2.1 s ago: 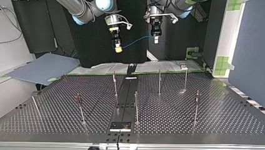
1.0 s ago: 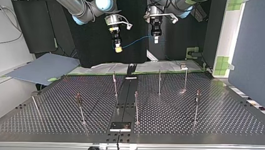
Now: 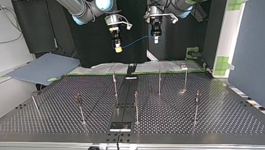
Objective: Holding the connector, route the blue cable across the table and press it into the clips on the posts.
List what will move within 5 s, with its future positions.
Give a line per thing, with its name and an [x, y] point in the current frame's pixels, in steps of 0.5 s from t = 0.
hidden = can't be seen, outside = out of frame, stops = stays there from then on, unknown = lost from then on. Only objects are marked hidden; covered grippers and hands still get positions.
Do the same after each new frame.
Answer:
blue cable: [140, 39] [140, 39] [140, 39] [140, 39] [140, 39] [140, 39] [140, 39] [140, 39] [140, 39] [143, 36] [146, 32]
robot's left gripper: [156, 43] [156, 43] [156, 43] [156, 43] [156, 43] [156, 43] [156, 43] [156, 43] [156, 43] [161, 40] [162, 39]
robot's right gripper: [119, 49] [119, 49] [119, 49] [119, 49] [119, 49] [119, 49] [119, 49] [119, 49] [119, 49] [121, 47] [121, 42]

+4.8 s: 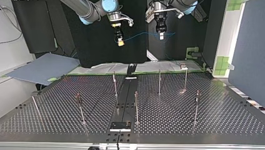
blue cable: [145, 33] [146, 31] [149, 34] [152, 38] [157, 44] [163, 52] [169, 61] [174, 71] [180, 80] [181, 85] [181, 86]
robot's left gripper: [162, 39] [161, 38] [166, 43] [171, 47] [179, 54] [190, 62] [198, 71] [206, 83] [214, 91] [214, 97] [219, 102]
robot's right gripper: [121, 43] [123, 43] [127, 50] [131, 59] [134, 65] [138, 69] [142, 77] [145, 85] [149, 89] [149, 91] [149, 94]

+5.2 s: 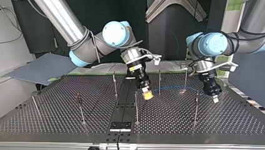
blue cable: [181, 87] [181, 90] [182, 93] [184, 91] [183, 91] [182, 92] stops
robot's left gripper: [216, 102] [213, 104] [218, 109] [221, 105] [218, 99] [211, 90] [208, 82] [205, 82] [195, 84] [189, 89] [187, 96]
robot's right gripper: [149, 94] [149, 99] [146, 106] [151, 101] [153, 98] [153, 97] [151, 97] [150, 97] stops

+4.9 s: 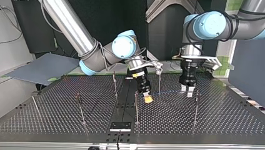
blue cable: [180, 91] [180, 92] [179, 89] [178, 85] [177, 82] [175, 77] [174, 75] [174, 72] [173, 70] [172, 69] [171, 68]
robot's left gripper: [187, 94] [186, 102] [188, 102] [189, 98] [183, 87] [178, 82] [175, 77] [174, 73] [172, 70] stops
robot's right gripper: [149, 97] [149, 97] [149, 97] [148, 96] [147, 91] [145, 85] [144, 81] [145, 76] [143, 74] [144, 73] [144, 72]

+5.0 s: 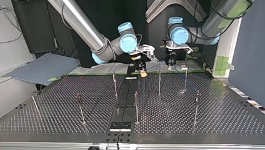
blue cable: [171, 68] [171, 72] [171, 75] [171, 78] [169, 79] [169, 78] [169, 75] [168, 72] [168, 70] [168, 72] [168, 73]
robot's left gripper: [170, 69] [169, 72] [168, 76] [171, 85] [174, 88] [173, 83] [170, 76] [168, 71] [160, 66] [153, 67] [149, 71]
robot's right gripper: [144, 72] [141, 74] [138, 76] [135, 78] [131, 82] [131, 82] [129, 81] stops

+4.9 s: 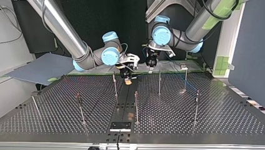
robot's left gripper: [149, 70] [146, 75] [143, 80] [143, 87] [145, 83] [145, 80] [144, 80] [148, 78] [148, 79] [149, 82] [152, 87]
robot's right gripper: [129, 79] [129, 79] [128, 80] [127, 80] [127, 80] [127, 81] [127, 81] [125, 84] [124, 86] [120, 90] [115, 93]

